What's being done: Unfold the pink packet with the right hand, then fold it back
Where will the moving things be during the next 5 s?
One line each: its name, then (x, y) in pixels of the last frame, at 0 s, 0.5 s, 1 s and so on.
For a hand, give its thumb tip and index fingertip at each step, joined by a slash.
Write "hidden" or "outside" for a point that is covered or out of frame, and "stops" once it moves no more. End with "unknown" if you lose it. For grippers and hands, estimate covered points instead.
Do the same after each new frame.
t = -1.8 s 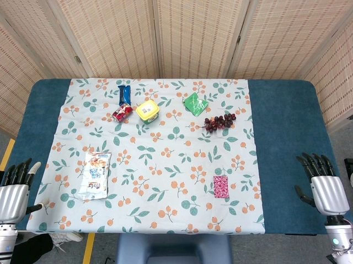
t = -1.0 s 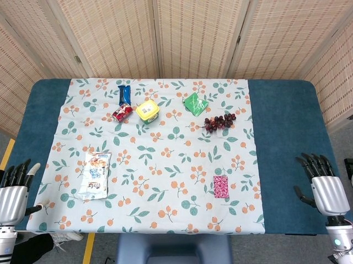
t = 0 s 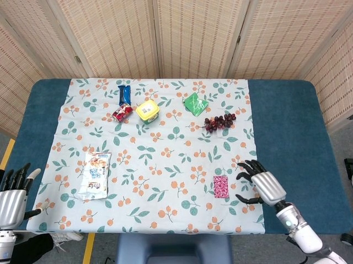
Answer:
right robot hand: (236, 195)/(237, 178) (222, 212)/(224, 194) (221, 211)/(223, 193) (221, 203)/(225, 186) (223, 201)/(226, 184) (225, 208)/(224, 190) (227, 198)/(220, 181) (225, 197)/(217, 180) (223, 193)/(215, 177) (221, 186)/(214, 171) (221, 185)/(214, 170)

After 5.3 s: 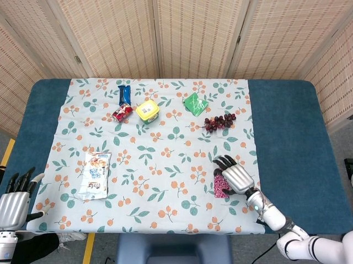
pink patterned card stack: (222, 182) (223, 177) (225, 164) (226, 160) stops
pink patterned card stack: (222, 184) (222, 182) (222, 180) (222, 180) (222, 180) (222, 182) (222, 183) (222, 182) (225, 182) (230, 182) (230, 182)
right robot hand: (222, 190)/(215, 174) (223, 183)/(216, 169) (224, 174)/(218, 161) (226, 173)/(219, 158) (224, 195)/(216, 178) (215, 195)/(213, 178) (212, 194)/(214, 178) (215, 194)/(217, 178) (217, 195)/(218, 178) (224, 194)/(225, 178) (221, 192)/(223, 176)

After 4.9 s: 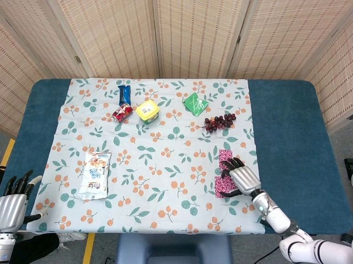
pink patterned card stack: (230, 182) (232, 182) (240, 182) stops
right robot hand: (220, 193)/(222, 177) (222, 191)/(225, 175) (231, 193)/(234, 177) (231, 194)/(233, 178) (232, 194)/(234, 178) (227, 200)/(227, 177) (225, 200)/(226, 177) (224, 200)/(225, 176) stops

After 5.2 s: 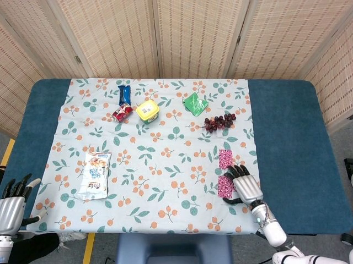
pink patterned card stack: (225, 187) (224, 187) (225, 174) (227, 162) (226, 159) stops
right robot hand: (223, 199)/(223, 175) (222, 198)/(223, 175) (223, 184)/(225, 162) (225, 172)/(227, 151) (224, 169)/(226, 148) (223, 168)/(224, 147) (225, 171)/(225, 148) (228, 179)/(229, 155) (235, 189)/(237, 166) (237, 193)/(239, 170) (237, 193)/(239, 170)

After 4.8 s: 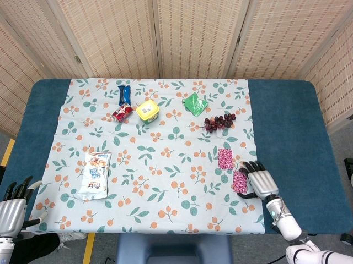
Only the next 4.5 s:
pink patterned card stack: (239, 182) (239, 182) (238, 181) (232, 164) (227, 160) stops
left robot hand: (47, 213)/(41, 182) (47, 213)/(41, 182) (47, 213)/(41, 182) (47, 213)/(41, 182) (46, 213)/(40, 182) (46, 213)/(40, 182) (46, 213)/(40, 182) (47, 213)/(41, 182) (46, 211)/(40, 179) (50, 203)/(45, 170)
right robot hand: (237, 193)/(239, 170) (237, 193)/(239, 170) (237, 191)/(238, 168) (230, 175)/(232, 152) (224, 171)/(226, 149) (222, 169)/(224, 148) (223, 170)/(225, 148) (225, 170)/(226, 147) (235, 168)/(233, 141) (276, 183)/(277, 156)

